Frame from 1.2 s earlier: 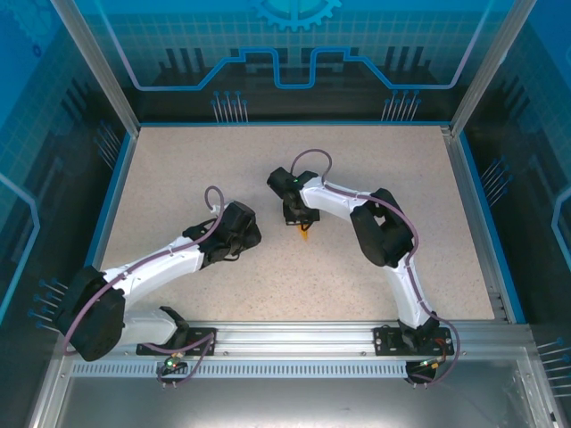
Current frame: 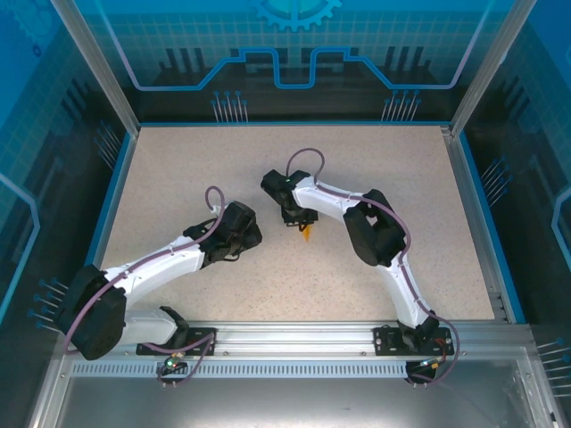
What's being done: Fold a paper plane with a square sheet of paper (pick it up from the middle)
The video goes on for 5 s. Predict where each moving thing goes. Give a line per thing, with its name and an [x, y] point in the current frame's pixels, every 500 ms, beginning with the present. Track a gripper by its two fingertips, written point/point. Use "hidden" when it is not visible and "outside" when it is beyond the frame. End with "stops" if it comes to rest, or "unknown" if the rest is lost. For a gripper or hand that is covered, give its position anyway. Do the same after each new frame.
orange paper plane: [301, 211] [301, 206] [302, 233] [311, 238] [318, 237] [319, 237] [318, 236] [317, 234] [317, 232] [313, 212] [305, 193]
robot's left gripper: [241, 239]/[254, 234] [241, 238]/[254, 232] [240, 238]/[255, 232] [273, 241]/[294, 241] [290, 255]/[312, 264] [301, 261]/[318, 269] [289, 265]/[306, 275] [291, 268]/[301, 274] [295, 268]/[296, 269] [294, 247]/[294, 247] [302, 227]/[302, 227]
robot's right gripper: [303, 221]/[307, 220] [300, 200]/[310, 200] [297, 213]/[311, 212] [318, 223]/[333, 226] [334, 237]/[349, 243] [335, 235]/[348, 241] [337, 235]/[351, 240] [337, 235]/[351, 241] [337, 235]/[352, 241] [344, 232]/[357, 238] [326, 218]/[335, 225]

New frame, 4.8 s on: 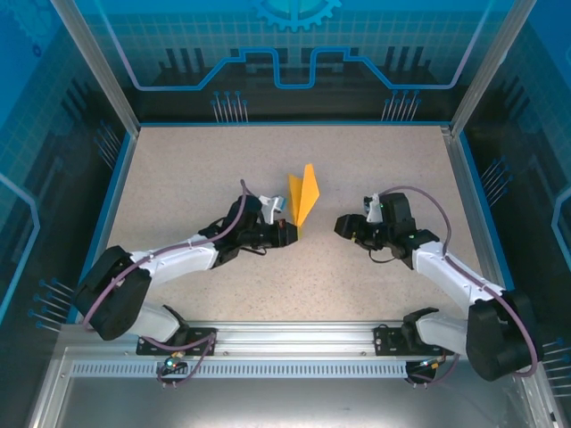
orange paper plane: [302, 196] [309, 189] [304, 195] [302, 198] [305, 199] [310, 201] [315, 212] stops
robot's left gripper: [300, 234]/[300, 234] [306, 226]/[306, 226] [306, 226]/[306, 226] [306, 226]/[306, 226] [303, 227]/[306, 225] [276, 227]/[288, 224] [254, 234]/[270, 229] [249, 237]/[270, 232] [201, 226]/[233, 218] [158, 224]/[190, 212] [173, 204]/[203, 198]
robot's right gripper: [334, 227]/[346, 233] [320, 209]/[325, 216] [310, 201]/[313, 208] [305, 202]/[307, 207] [308, 206]/[309, 207] [317, 188]/[319, 188] [316, 214]/[319, 214] [313, 207]/[327, 206] [387, 189]/[419, 195] [379, 210]/[410, 210] [363, 203]/[393, 196]

